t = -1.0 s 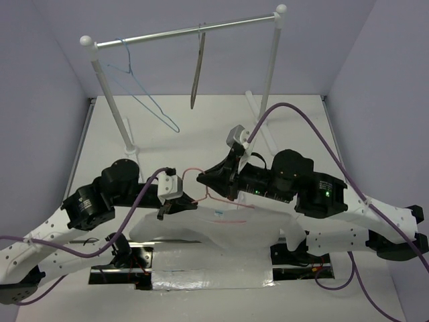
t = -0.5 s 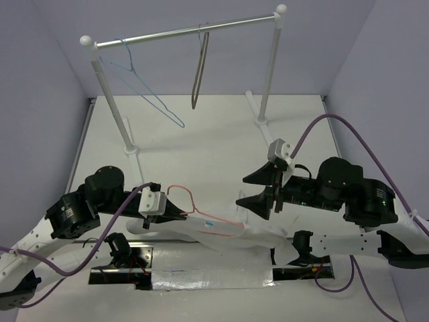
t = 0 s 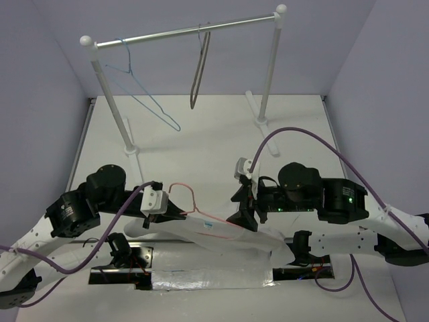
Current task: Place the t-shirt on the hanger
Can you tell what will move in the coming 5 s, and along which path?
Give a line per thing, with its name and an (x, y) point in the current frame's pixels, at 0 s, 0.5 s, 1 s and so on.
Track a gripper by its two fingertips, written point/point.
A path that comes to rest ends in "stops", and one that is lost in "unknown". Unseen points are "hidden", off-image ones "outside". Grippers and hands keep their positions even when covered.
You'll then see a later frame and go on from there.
white t-shirt: (219, 235) (218, 237) (219, 236) (220, 235) (220, 235) (226, 224) (234, 210) (242, 169) (251, 127) (251, 105) (250, 102)
pink wire hanger: (194, 216) (196, 217) (199, 214) (201, 211) (202, 210) (216, 190) (233, 165) (243, 119) (249, 73) (248, 52) (250, 47)
robot's left gripper: (187, 215)/(187, 215) (189, 215)/(189, 215) (190, 214)/(190, 214) (190, 211)/(190, 211) (191, 210)/(191, 210) (192, 204)/(192, 205) (159, 142)/(182, 161) (158, 164)/(181, 173) (175, 173)/(196, 180) (176, 176)/(197, 184) (180, 177)/(197, 190)
robot's right gripper: (224, 220)/(229, 199) (225, 223)/(230, 200) (230, 224)/(236, 198) (231, 225)/(238, 199) (233, 225)/(239, 205) (237, 217)/(237, 217) (254, 192)/(255, 191) (268, 159)/(268, 158) (270, 94)/(271, 94) (257, 85)/(258, 85) (258, 73)/(259, 73)

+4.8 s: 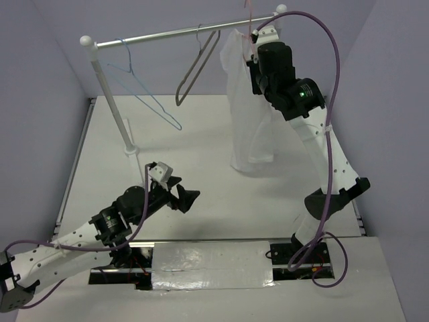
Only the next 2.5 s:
pink wire hanger: (249, 48) (250, 44) (247, 49) (246, 57) stops
robot's left gripper: (181, 178)/(199, 190) (182, 178)/(199, 191) (181, 178)/(199, 191) (181, 177)/(198, 191) (174, 174)/(193, 186) (170, 174)/(190, 184)
robot's right gripper: (258, 77)/(258, 77) (260, 68)/(261, 68) (254, 77)/(255, 77) (250, 75)/(279, 74) (273, 146)/(296, 150) (266, 171)/(287, 174)

